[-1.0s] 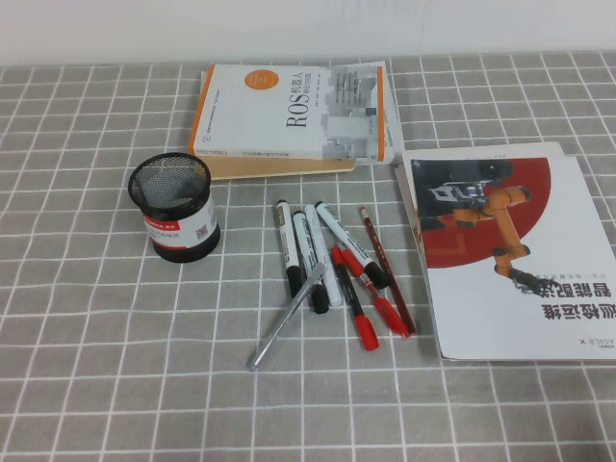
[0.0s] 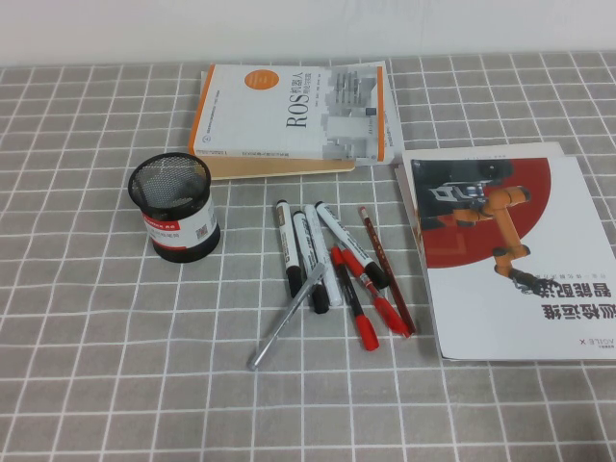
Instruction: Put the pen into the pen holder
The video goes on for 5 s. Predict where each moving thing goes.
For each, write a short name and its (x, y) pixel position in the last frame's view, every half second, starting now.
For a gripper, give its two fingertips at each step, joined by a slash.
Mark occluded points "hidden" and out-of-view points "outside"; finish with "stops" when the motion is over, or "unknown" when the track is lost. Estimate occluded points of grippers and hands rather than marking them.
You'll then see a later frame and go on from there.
white marker with black cap: (352, 245) (352, 245) (352, 245) (352, 245) (352, 245) (352, 245) (352, 245) (352, 245) (362, 240) (349, 236) (315, 163)
red gel pen: (375, 293) (375, 293) (375, 293) (375, 293) (375, 293) (375, 293) (375, 293) (375, 293) (387, 286) (378, 289) (378, 290)
dark red pencil: (388, 270) (388, 270) (388, 270) (388, 270) (388, 270) (388, 270) (388, 270) (388, 270) (398, 268) stops
robot's left gripper: (33, 460)/(33, 460) (36, 460)/(36, 460) (36, 460)/(36, 460) (36, 460)/(36, 460) (41, 460)/(41, 460) (41, 460)/(41, 460) (42, 460)/(42, 460) (48, 460)/(48, 460) stops
robot's right gripper: outside outside outside outside outside (490, 202)/(490, 202) (372, 190)/(372, 190) (350, 227)/(367, 213) (351, 241)/(365, 230) (345, 235)/(352, 230) (307, 160)/(316, 157)

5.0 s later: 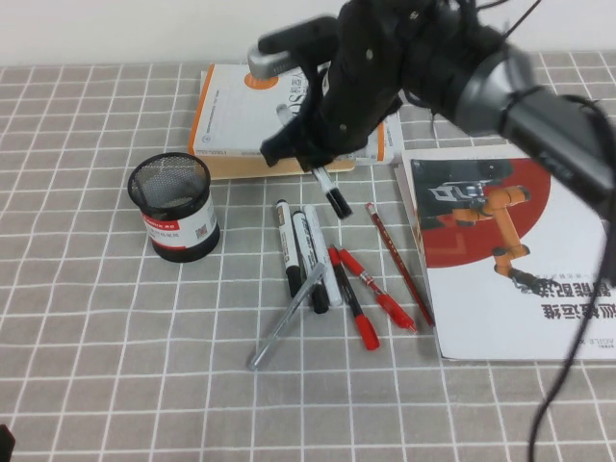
white marker with black cap: (315, 163) (235, 96) (206, 60) (156, 103) (163, 163) (159, 187) (176, 208) (160, 199) stops
robot's right gripper: (307, 160)/(316, 157) (246, 89)/(256, 86) (186, 57)/(194, 55) (152, 99)/(160, 95) (160, 136)/(178, 127) (106, 55)/(107, 54) (85, 24)/(85, 24) (313, 96)/(313, 95) outside outside outside

